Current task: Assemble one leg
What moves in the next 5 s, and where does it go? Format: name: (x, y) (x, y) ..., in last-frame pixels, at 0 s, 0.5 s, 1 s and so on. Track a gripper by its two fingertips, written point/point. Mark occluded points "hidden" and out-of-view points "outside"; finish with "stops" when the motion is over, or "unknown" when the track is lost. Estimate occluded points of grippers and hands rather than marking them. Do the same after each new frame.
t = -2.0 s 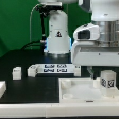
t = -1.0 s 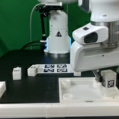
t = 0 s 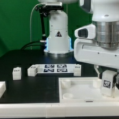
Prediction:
gripper: (104, 79)/(114, 81) (106, 78)/(113, 82) (101, 77)/outside (97, 79)/outside (98, 82)/outside (100, 83)/(115, 79) (103, 82)/(112, 80) (103, 81)/(114, 81) (104, 79)/(112, 83) (102, 78)/(117, 85) (98, 80)/outside

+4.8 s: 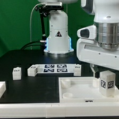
gripper: (99, 78)/outside (98, 81)/outside (99, 84)/(118, 79) (104, 82)/(113, 80) (103, 81)/(114, 82) (104, 80)/(113, 83) (106, 80)/(112, 84) (102, 78)/(118, 86) (98, 80)/outside (97, 82)/outside (102, 82)/(115, 81)

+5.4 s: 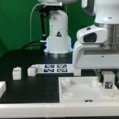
white table leg with tags: (108, 84) (108, 84) (107, 85) (105, 86) (105, 86) (106, 86) (106, 86) (106, 86) (107, 86) (107, 86) (108, 86)
white square tabletop: (89, 90) (89, 89) (88, 90) (87, 91) (86, 91) (86, 91) (86, 91) (86, 91) (87, 91) (87, 91) (89, 90)
gripper: (103, 82)/(114, 82) (103, 80)/(113, 83) (105, 80)/(111, 84) (107, 79)/(109, 84) (102, 77)/(116, 87) (99, 79)/outside (96, 82)/outside (100, 83)/(115, 82) (102, 82)/(113, 83) (105, 81)/(113, 84) (109, 80)/(112, 85)

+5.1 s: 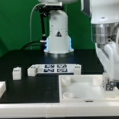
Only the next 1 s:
white square tabletop: (89, 89) (88, 92) (88, 92)
gripper: (109, 80)/(112, 85) (106, 78)/(115, 87) (101, 80)/outside

